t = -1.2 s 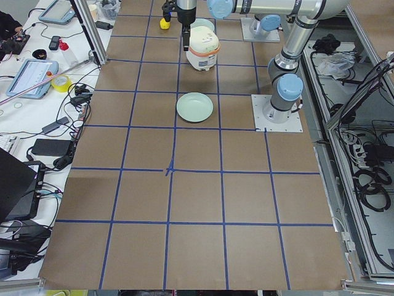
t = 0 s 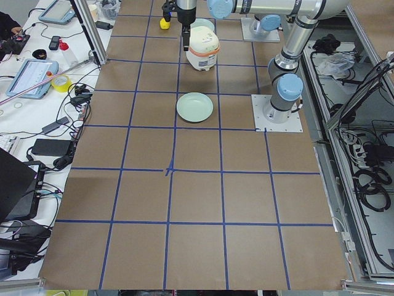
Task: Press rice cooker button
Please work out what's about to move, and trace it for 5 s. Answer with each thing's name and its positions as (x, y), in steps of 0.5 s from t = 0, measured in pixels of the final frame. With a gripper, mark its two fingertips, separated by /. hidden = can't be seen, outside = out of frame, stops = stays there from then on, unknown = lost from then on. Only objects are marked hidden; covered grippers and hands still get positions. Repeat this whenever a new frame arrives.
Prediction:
right gripper: outside outside outside outside outside outside (198, 22)/(198, 20) (198, 26)/(198, 24) (198, 28)/(198, 27) stops

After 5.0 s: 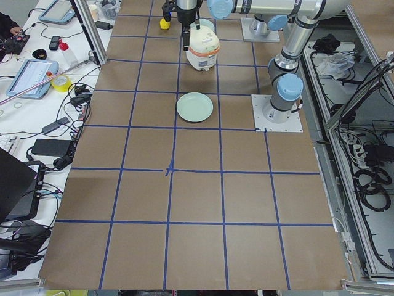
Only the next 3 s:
white rice cooker lid: (204, 39) (206, 36) (208, 33) stops

